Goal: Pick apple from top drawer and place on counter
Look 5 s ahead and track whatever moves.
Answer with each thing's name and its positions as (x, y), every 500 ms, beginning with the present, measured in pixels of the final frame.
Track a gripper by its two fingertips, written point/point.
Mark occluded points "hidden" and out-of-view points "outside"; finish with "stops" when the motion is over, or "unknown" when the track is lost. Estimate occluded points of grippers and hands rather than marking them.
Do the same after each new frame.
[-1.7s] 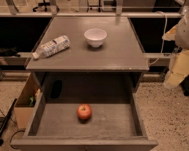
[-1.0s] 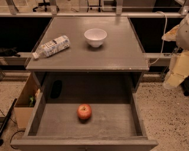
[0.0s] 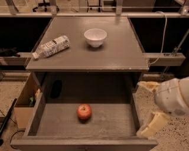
robot gripper: (138, 84)/(138, 135) (127, 88)/(125, 136) (117, 92)/(112, 138) (107, 94)/(101, 136) (100, 93)/(92, 129) (97, 94)/(89, 128) (94, 95)/(86, 126) (93, 97)/(84, 127) (91, 101)/(83, 124) (88, 104)/(83, 120) (88, 105)/(83, 120)

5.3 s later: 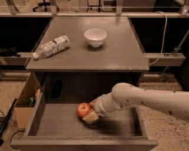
red apple: (84, 111) (85, 109) (88, 107) (96, 103) (103, 99) (108, 72) (108, 42) (105, 38) (106, 36) (109, 34) (113, 37)
robot gripper: (88, 105)/(83, 120) (89, 103)/(84, 119) (92, 101)/(87, 116) (100, 94)/(96, 114) (108, 88)/(104, 113) (114, 61)/(109, 85) (114, 32)/(109, 55) (112, 28)/(107, 51) (112, 26)/(108, 47) (114, 26)/(111, 45) (118, 29)/(114, 46)

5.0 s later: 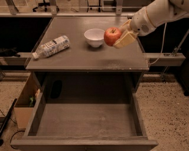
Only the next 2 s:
red apple: (113, 37) (113, 43) (114, 50) stops
robot gripper: (118, 29)/(114, 46) (118, 37)/(114, 52) (118, 45)/(114, 59) stops

